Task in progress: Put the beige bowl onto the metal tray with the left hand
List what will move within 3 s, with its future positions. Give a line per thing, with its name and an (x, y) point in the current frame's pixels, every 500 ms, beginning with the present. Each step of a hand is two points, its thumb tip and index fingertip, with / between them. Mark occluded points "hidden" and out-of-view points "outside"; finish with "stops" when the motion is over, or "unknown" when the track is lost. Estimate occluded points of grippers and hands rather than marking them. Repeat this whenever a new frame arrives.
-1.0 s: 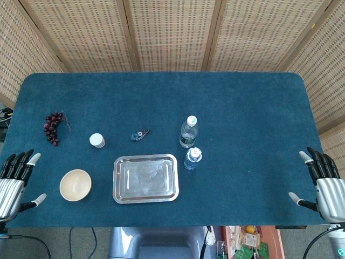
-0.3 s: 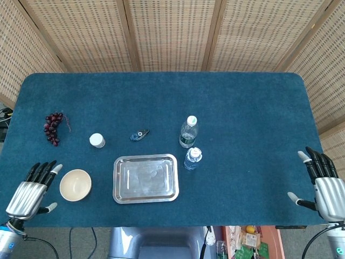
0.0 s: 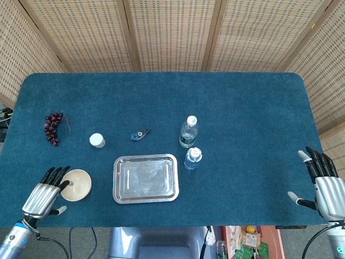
beige bowl: (75, 185) (76, 184) (75, 178) (111, 173) (137, 179) (141, 180) (141, 179)
left robot hand: (66, 208)/(72, 184) (69, 201)/(73, 188) (68, 194)/(70, 184) (99, 186)/(104, 178) (124, 190)/(131, 182) (124, 188)/(133, 174) (112, 185)/(126, 151)

